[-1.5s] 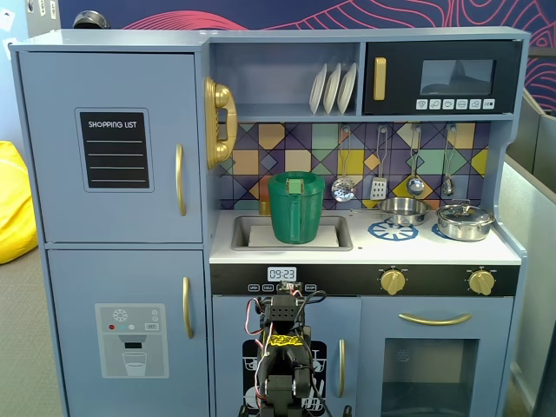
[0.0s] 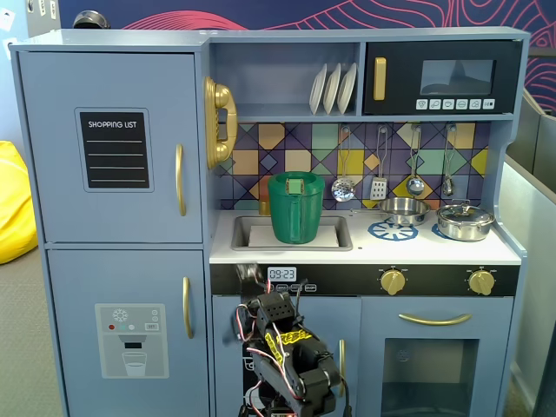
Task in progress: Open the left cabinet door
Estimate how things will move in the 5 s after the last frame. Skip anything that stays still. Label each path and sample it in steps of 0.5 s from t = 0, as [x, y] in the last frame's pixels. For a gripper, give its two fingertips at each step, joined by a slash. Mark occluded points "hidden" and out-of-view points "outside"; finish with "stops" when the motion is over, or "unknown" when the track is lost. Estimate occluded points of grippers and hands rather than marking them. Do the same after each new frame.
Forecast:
blue cabinet door with shopping list: [115, 149] [115, 149] [114, 149] [113, 151] [109, 155] [103, 158] [100, 159] [98, 160] [79, 165] [74, 166] [74, 166]
gripper: [250, 347]/[237, 350] [222, 247]/[207, 251] [200, 187]/[184, 193] [166, 173]/[151, 180] [131, 184]/[119, 194] [157, 187]/[148, 196] [217, 182]/[204, 187] [183, 192]/[174, 199] [131, 207]/[123, 216] [208, 225]/[202, 229] [284, 317]/[281, 317]

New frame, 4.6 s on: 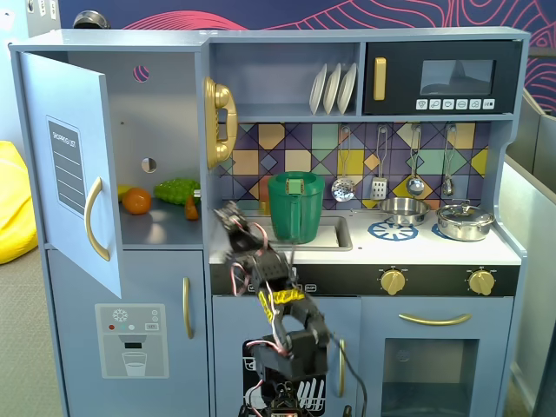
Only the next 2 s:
gripper: [232, 239]/[226, 242] [288, 335]/[286, 335] [294, 377]/[293, 377] [289, 375]/[289, 375] [289, 374]/[288, 374]

